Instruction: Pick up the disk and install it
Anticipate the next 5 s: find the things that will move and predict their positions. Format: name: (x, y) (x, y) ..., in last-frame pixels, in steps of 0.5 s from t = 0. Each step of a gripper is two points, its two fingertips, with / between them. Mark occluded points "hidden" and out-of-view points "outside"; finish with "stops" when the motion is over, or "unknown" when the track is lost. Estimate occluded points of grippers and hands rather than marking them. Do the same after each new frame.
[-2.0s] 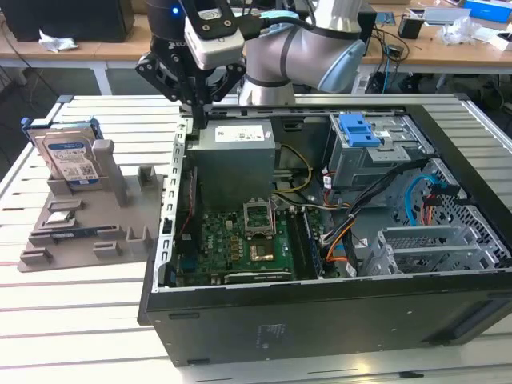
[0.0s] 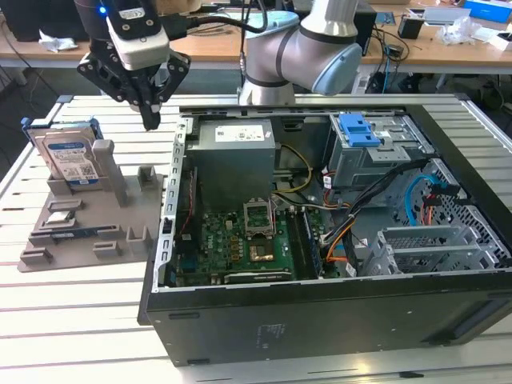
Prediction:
black two-finger gripper: (149, 130)/(155, 129) (136, 130)/(142, 129) (126, 130)/(132, 129) (116, 130)/(122, 130) (104, 130)/(110, 130) (91, 130)/(98, 130) (78, 131)/(84, 130) (63, 131)/(70, 130) (55, 131)/(62, 130) (47, 131)/(53, 130) (39, 131)/(45, 130)

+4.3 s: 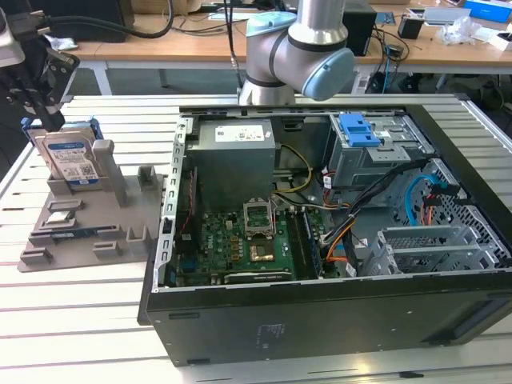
black two-finger gripper: (50, 131)/(57, 130) (42, 131)/(48, 130) (34, 129)/(40, 129) (26, 127)/(32, 126) (18, 125)/(24, 124) (19, 122)/(25, 121) stops

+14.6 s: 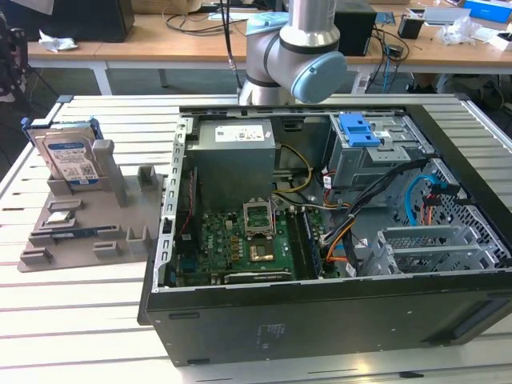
black two-finger gripper: (22, 121)/(26, 118) (22, 121)/(26, 118) (22, 121)/(26, 118) (22, 121)/(26, 118) (22, 121)/(26, 118) (22, 122)/(27, 117) (21, 123)/(30, 116) (19, 124)/(33, 114) (18, 126)/(35, 113) stops

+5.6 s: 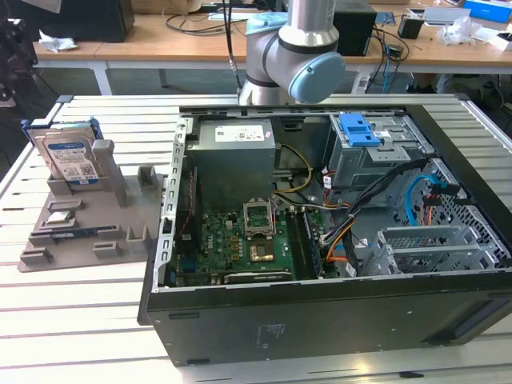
black two-finger gripper: (22, 126)/(39, 113) (24, 128)/(40, 114) (25, 129)/(41, 116) (27, 131)/(43, 117) (28, 132)/(44, 118) (29, 133)/(45, 119) (31, 134)/(47, 121) (34, 134)/(50, 120) (39, 131)/(54, 118) (41, 135)/(55, 121) (42, 137)/(56, 123)

